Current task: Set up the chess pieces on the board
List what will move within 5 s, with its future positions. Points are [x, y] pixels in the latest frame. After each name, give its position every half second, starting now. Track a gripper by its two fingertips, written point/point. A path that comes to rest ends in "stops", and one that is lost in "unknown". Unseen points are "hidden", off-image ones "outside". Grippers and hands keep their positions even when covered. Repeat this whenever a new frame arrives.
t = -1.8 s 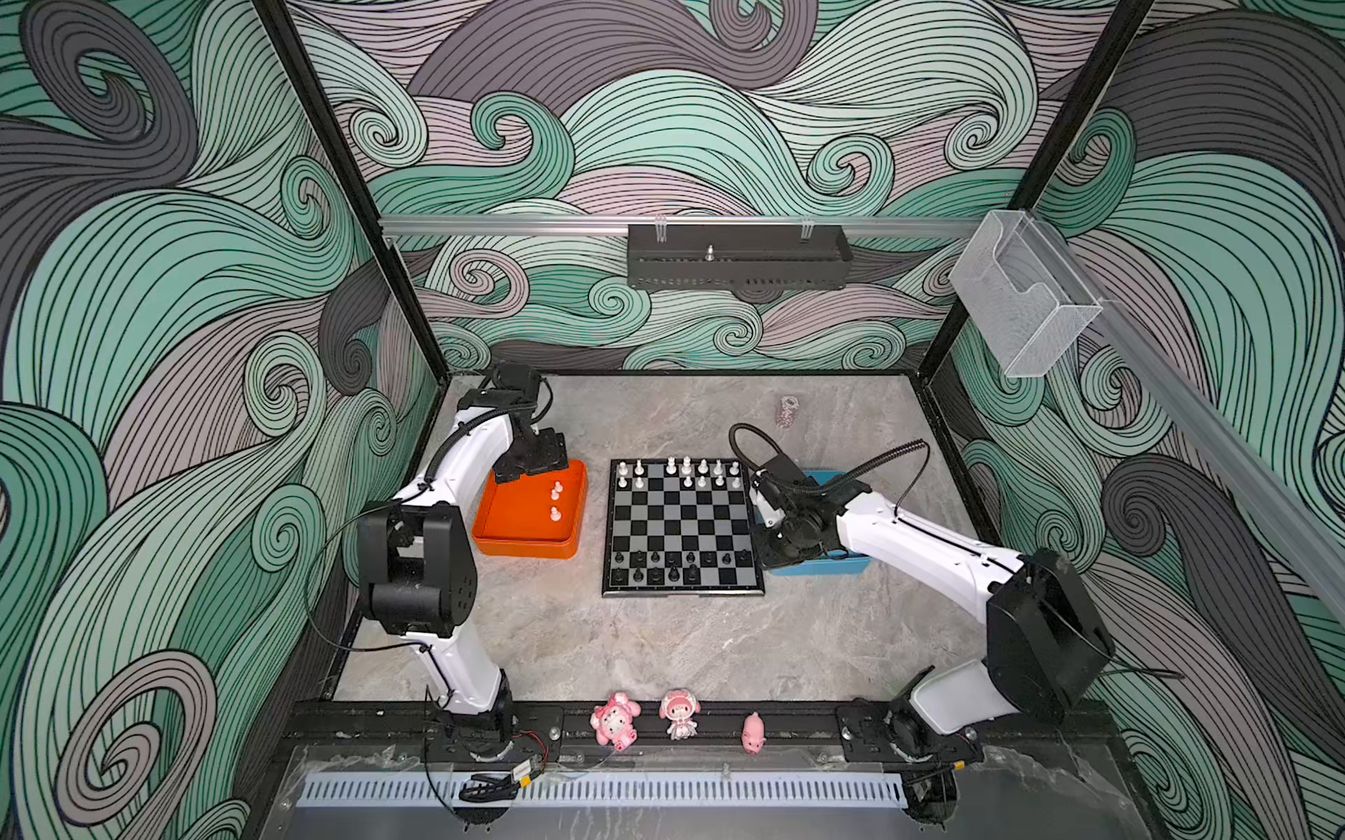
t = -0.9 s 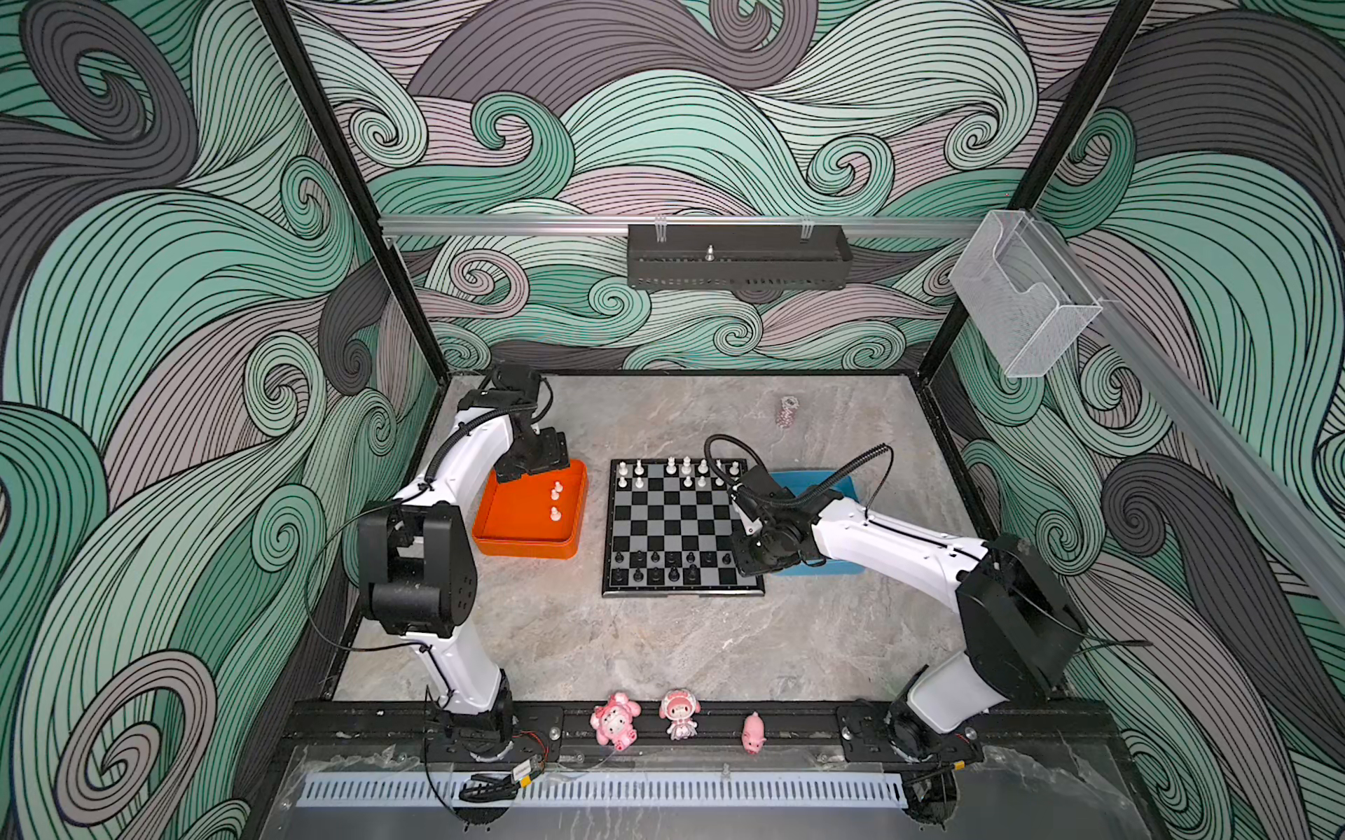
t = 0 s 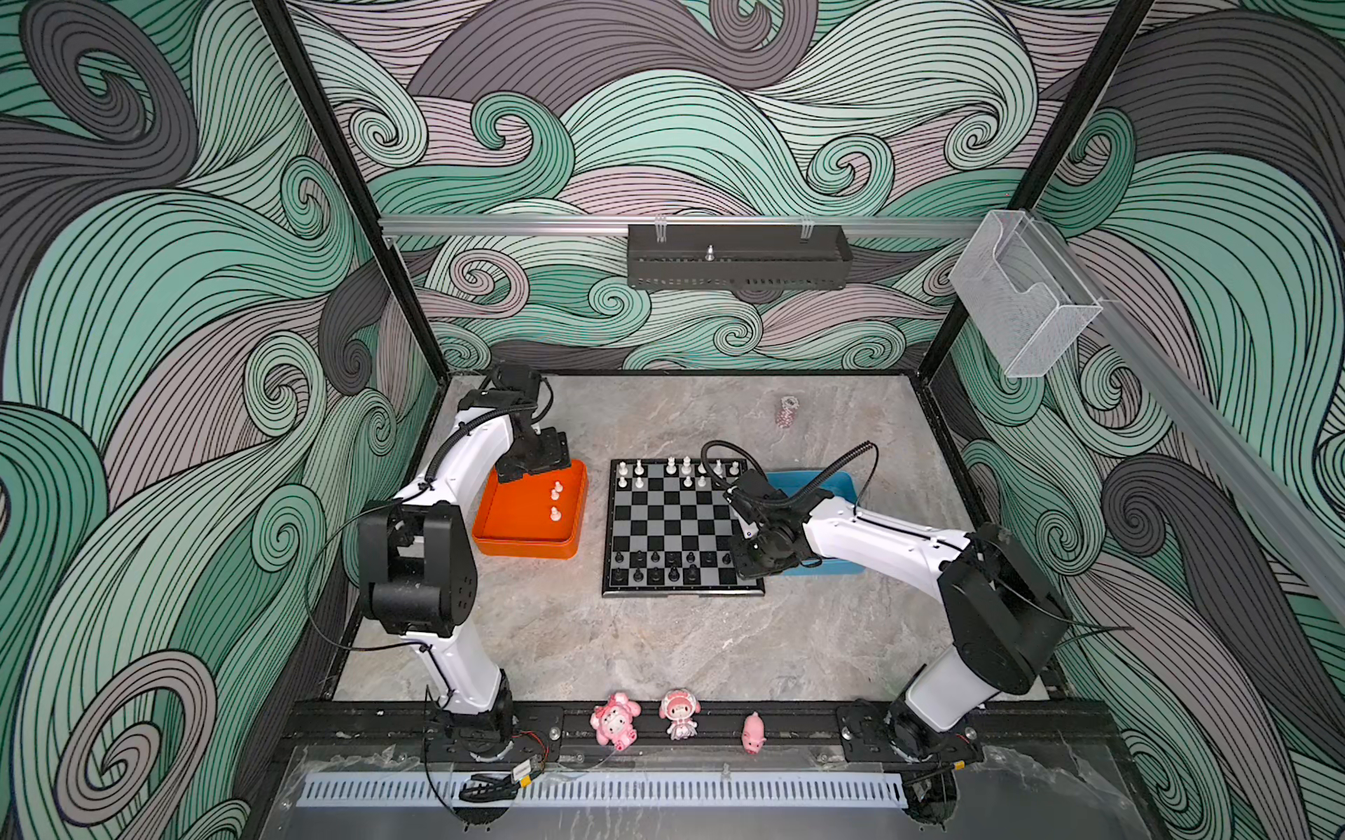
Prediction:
black chess piece: hidden hidden hidden [807, 533] [807, 533] [807, 533] [807, 533] [807, 533] [807, 533] [803, 517] [767, 525]
robot's left gripper: [522, 475]/[563, 465] [523, 475]/[563, 465] [523, 475]/[563, 465] [531, 474]/[572, 464] [549, 449]/[590, 444] stops
robot's right gripper: [742, 569]/[750, 567] [740, 570]/[752, 568] [735, 549]/[758, 545] [774, 491]/[826, 494] [788, 510]/[830, 513] [802, 518]/[820, 518] [803, 524]/[817, 524] [802, 529]/[813, 529] [804, 529]/[811, 529] [804, 511]/[809, 511] [762, 517]/[768, 515]

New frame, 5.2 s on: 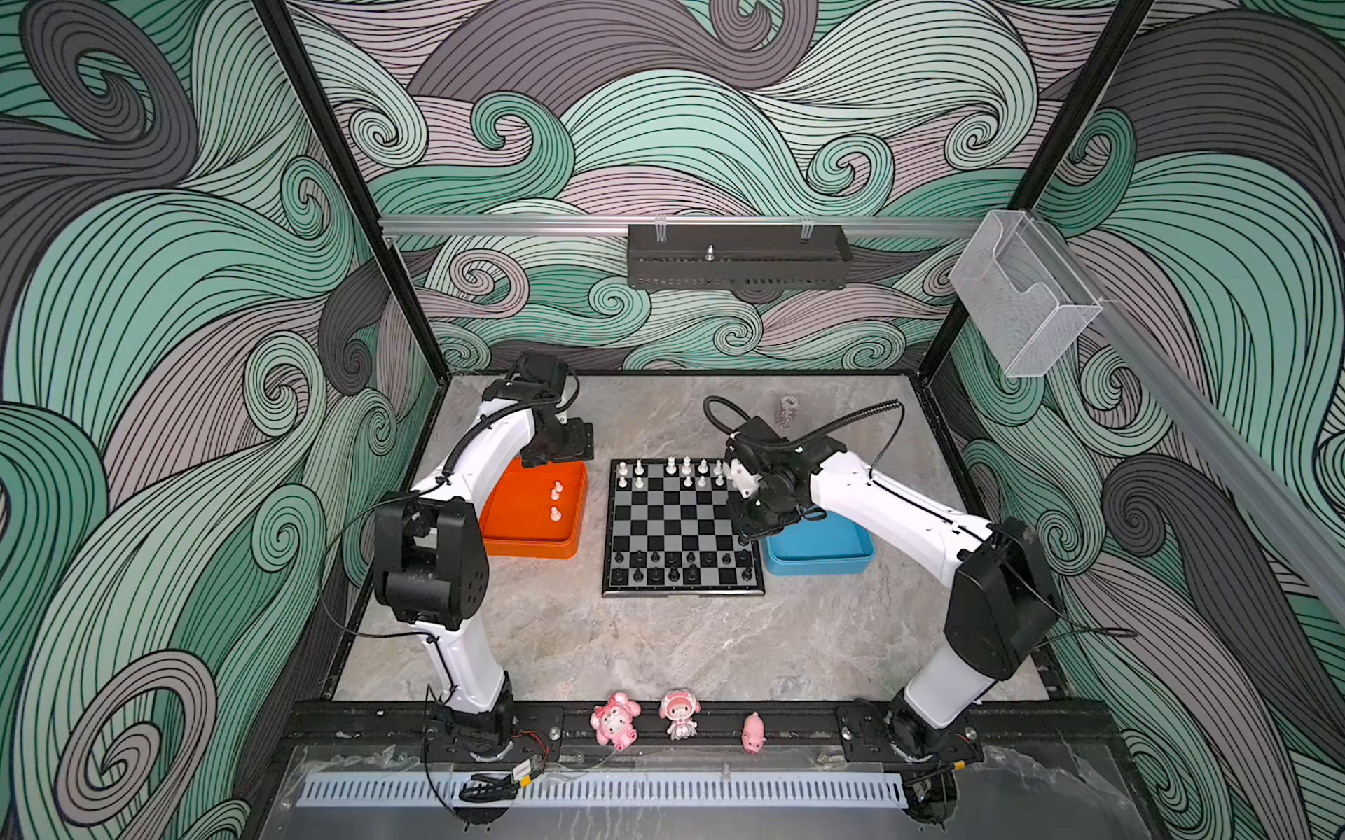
black chess piece: [744, 538] [722, 559] [711, 571] stops
robot's right gripper: [741, 533]/[747, 531] [714, 559]/[721, 557] [708, 571]/[715, 568] [706, 570]/[712, 568] [701, 565]/[708, 563] [702, 565]/[709, 562] [704, 565]/[710, 563] [705, 566]/[713, 564] [705, 567]/[713, 564] [704, 567]/[718, 562] [704, 531]/[744, 520]

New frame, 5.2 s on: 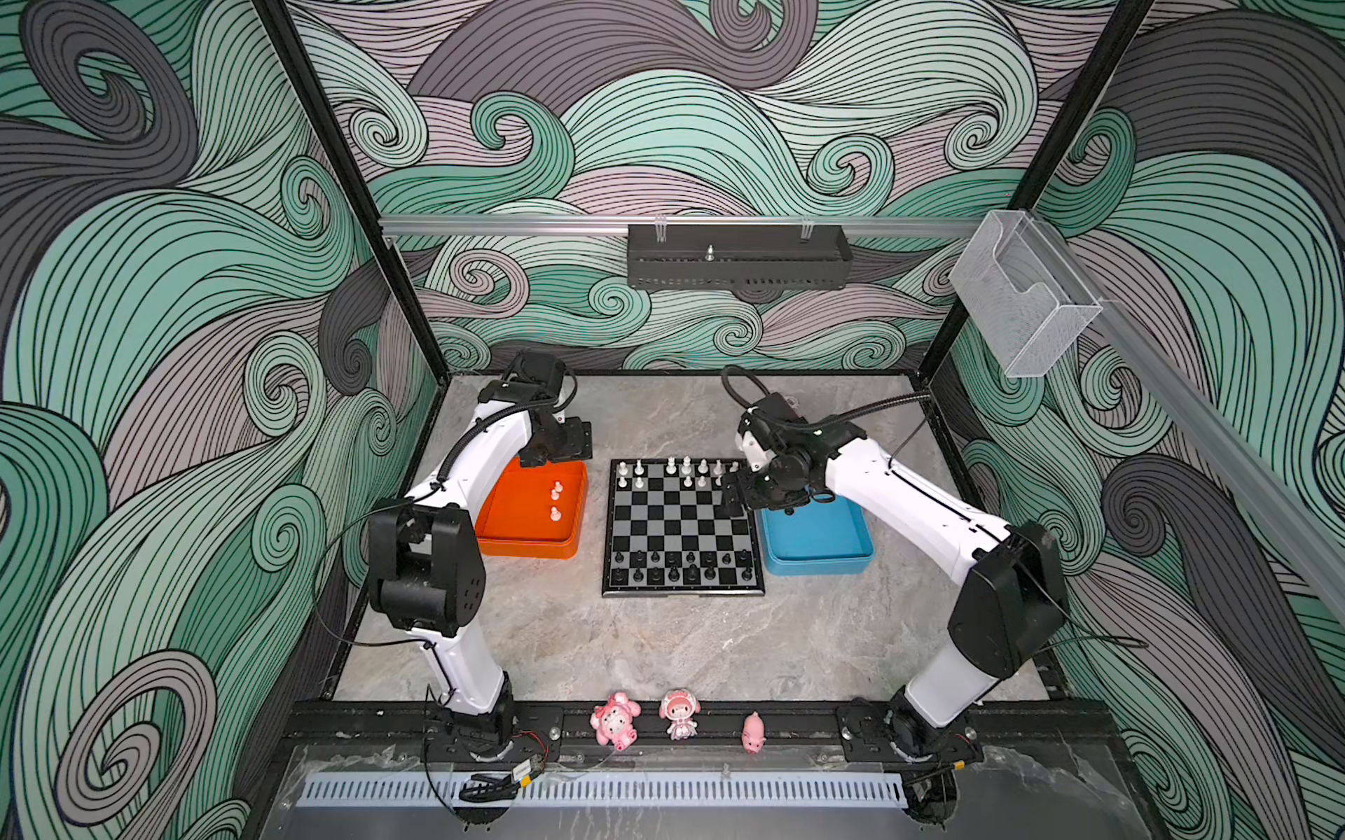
black chess pawn: [788, 508] [788, 508] [788, 508] [788, 508] [788, 508] [788, 508] [788, 508] [781, 498] [744, 528] [727, 551] [720, 556]
robot's left gripper: [547, 458]/[588, 452] [573, 444]/[616, 444] [602, 446]/[643, 451] [618, 455]/[658, 462] [621, 460]/[661, 468] [621, 462]/[661, 470] [621, 462]/[661, 470] [602, 456]/[642, 460] [577, 451]/[617, 450] stops
robot's right gripper: [724, 507]/[770, 500] [787, 492]/[830, 494] [790, 492]/[819, 502] [791, 495]/[813, 505] [785, 501]/[800, 508] [788, 503]/[797, 507] [790, 504]/[793, 505] [784, 496]/[787, 497] [747, 516]/[750, 516] [735, 555]/[739, 555] [729, 562]/[732, 561]

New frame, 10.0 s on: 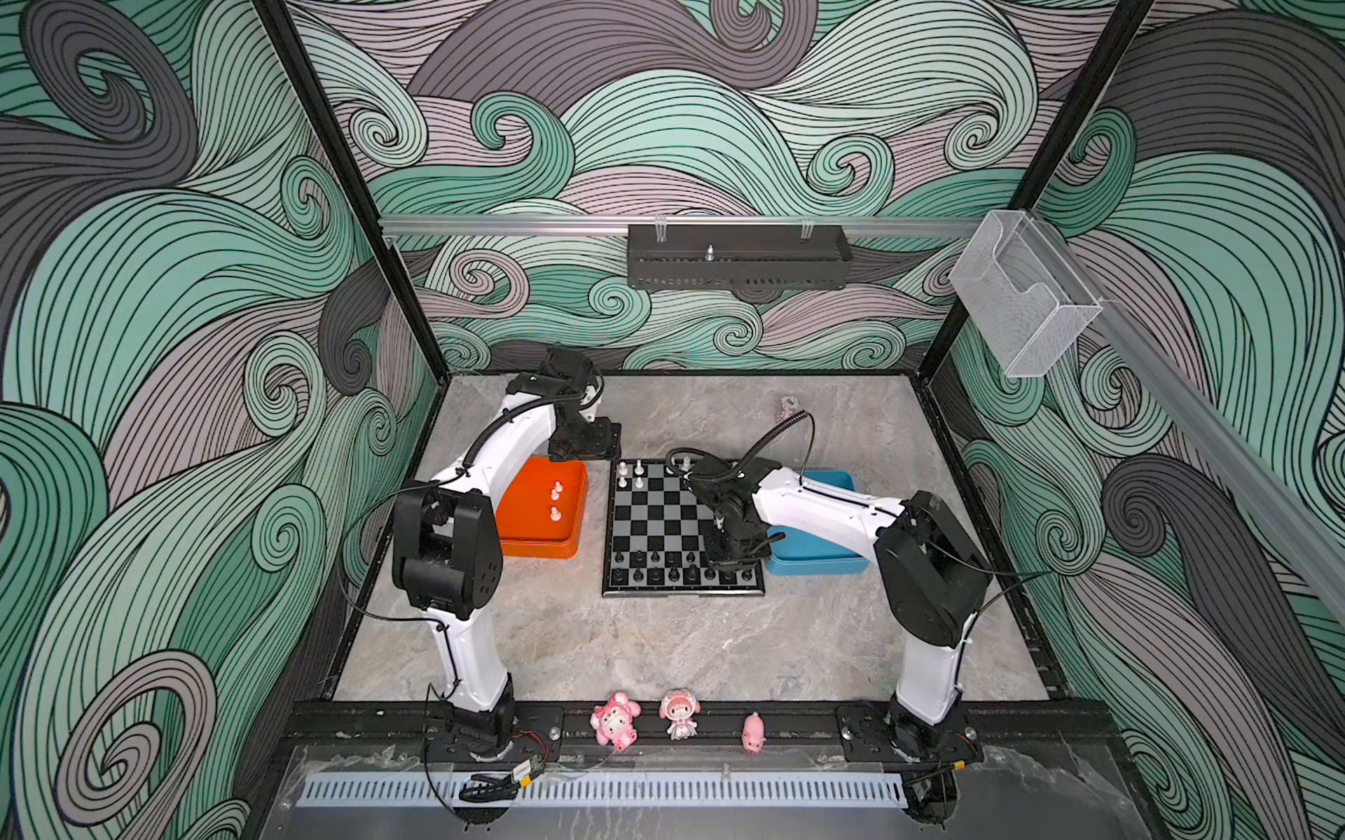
robot's left gripper: [581, 456]/[620, 455] [580, 456]/[620, 454] [562, 455]/[604, 451] [516, 481]/[561, 470] [527, 513]/[564, 504] [534, 515]/[561, 509] [537, 512]/[558, 508] [544, 510]/[561, 506] stops
robot's right gripper: [725, 570]/[732, 569] [721, 568]/[736, 567] [713, 530]/[750, 528] [764, 479]/[818, 478] [789, 479]/[834, 483] [787, 475]/[830, 480] [787, 475]/[829, 480] stops

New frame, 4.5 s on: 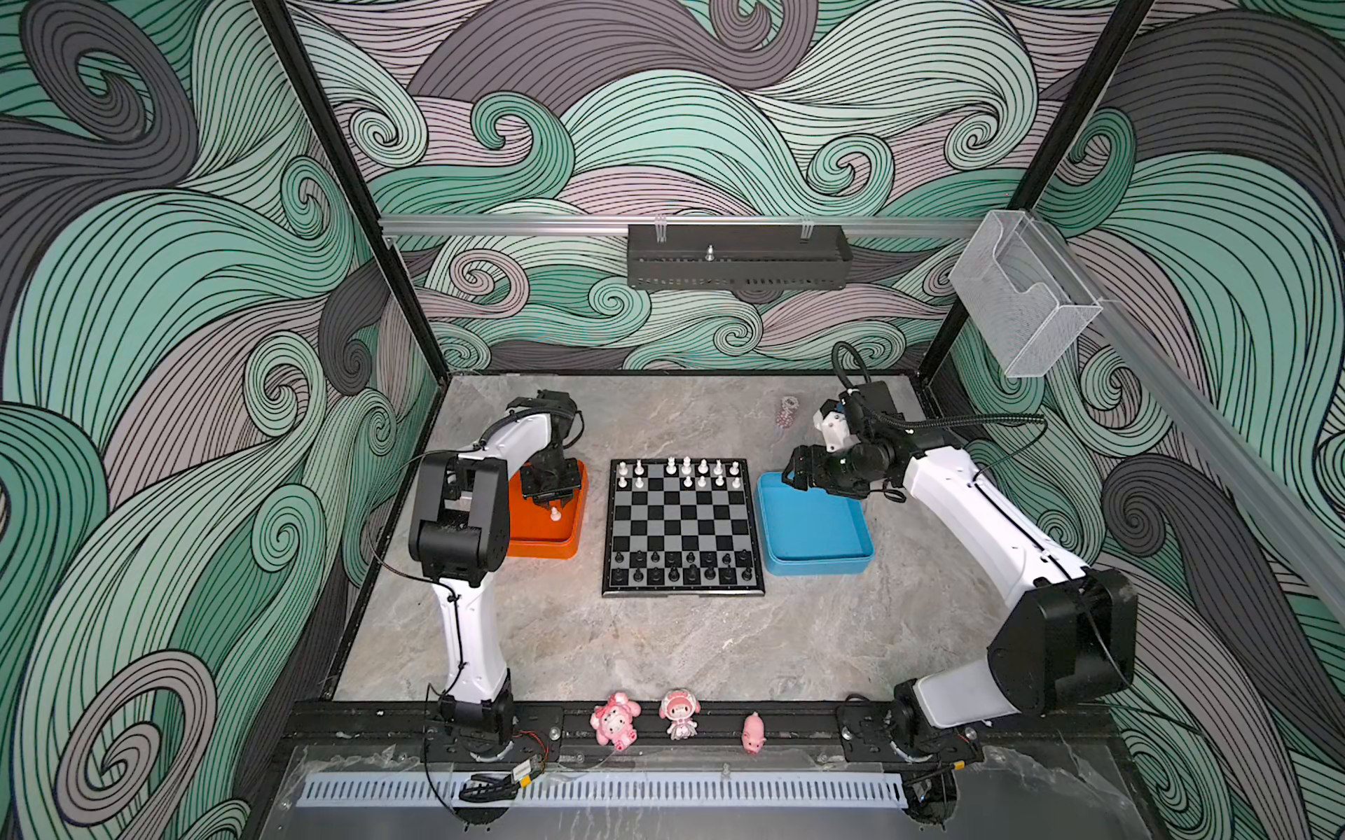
white chess piece: [555, 514] [555, 514] [555, 514] [555, 514] [553, 506] [569, 483] [589, 457] [623, 452] [643, 457] [652, 461] [654, 463]
robot's left gripper: [550, 508]/[563, 506] [551, 509]/[561, 507] [551, 514]/[560, 512] [551, 513]/[558, 512] [549, 510]/[555, 509] [551, 499]/[556, 498] [578, 456]/[584, 455] [624, 451]/[629, 452] [645, 456]/[650, 456] [652, 464]/[657, 464] [653, 464]/[658, 464]

